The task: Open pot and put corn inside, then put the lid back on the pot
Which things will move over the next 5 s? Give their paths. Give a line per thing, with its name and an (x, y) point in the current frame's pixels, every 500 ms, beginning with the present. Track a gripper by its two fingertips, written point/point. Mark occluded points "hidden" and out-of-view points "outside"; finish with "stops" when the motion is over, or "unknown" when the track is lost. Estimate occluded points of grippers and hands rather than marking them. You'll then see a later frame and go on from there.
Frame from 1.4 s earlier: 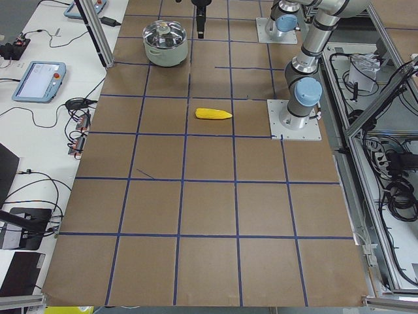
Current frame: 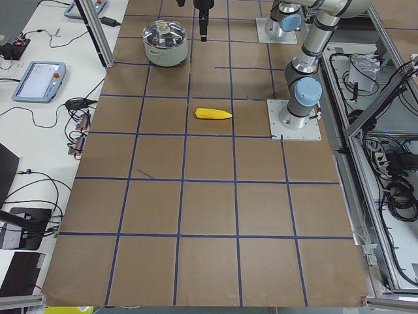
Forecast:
glass pot lid: (164, 33) (164, 33) (164, 33) (164, 33) (164, 33) (164, 33) (164, 33) (163, 25) (163, 10) (180, 4) (190, 0)
robot's left gripper: (204, 42)/(205, 28) (205, 44)/(205, 30) (206, 51)/(207, 37) (207, 52)/(208, 38) (208, 52)/(208, 38) (207, 53)/(208, 39) (207, 53)/(208, 39) (206, 55)/(206, 41) (209, 78)/(210, 63) (209, 105)/(211, 91) (206, 116)/(209, 102)
robot's right gripper: (178, 3)/outside (169, 20)/(169, 10) (164, 26)/(165, 16) (163, 29)/(164, 19) (163, 32)/(163, 22) (164, 33)/(164, 24) (165, 32)/(165, 26) (162, 27)/(163, 21) (162, 4)/outside outside outside

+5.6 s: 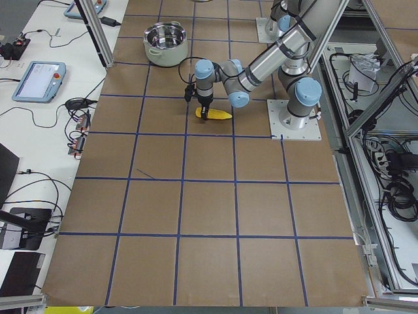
yellow corn cob: (213, 114) (208, 105) (197, 78) (183, 49) (170, 36) (163, 30) (163, 33) (164, 38) (165, 41) stops
robot's left gripper: (205, 119)/(207, 110) (201, 110)/(201, 106) (190, 81)/(190, 77) (176, 52)/(176, 48) (161, 35)/(162, 32) (156, 32)/(157, 29) (156, 35)/(157, 31) (153, 33)/(157, 22) (159, 37)/(163, 25) (181, 54)/(183, 40) (196, 54)/(196, 41)
robot's right gripper: outside outside outside outside outside outside outside outside outside outside (180, 7)/(181, 2)

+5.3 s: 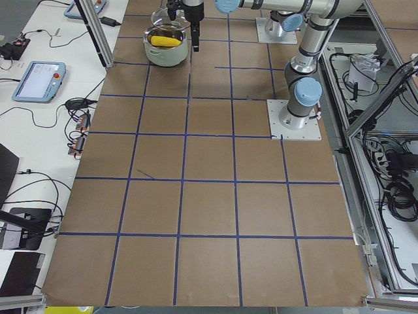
glass pot lid: (171, 19) (167, 24) (163, 29) (162, 32) stops
robot's right gripper: (172, 15)/(173, 10) (162, 24)/(163, 19) (160, 29)/(161, 23) (162, 31)/(162, 25) (163, 31)/(164, 25) (164, 30)/(165, 24) (165, 30)/(165, 24) (165, 30)/(166, 25) (165, 31)/(166, 25) (165, 31)/(166, 25) (163, 29)/(164, 22)

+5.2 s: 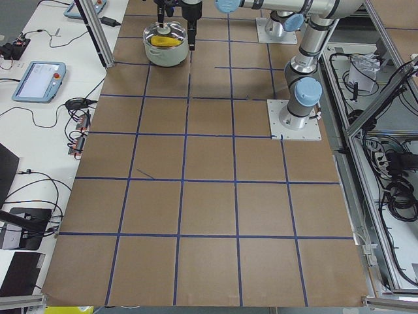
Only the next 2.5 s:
robot's right gripper: (161, 26)/(162, 19) (166, 6)/outside outside outside stops

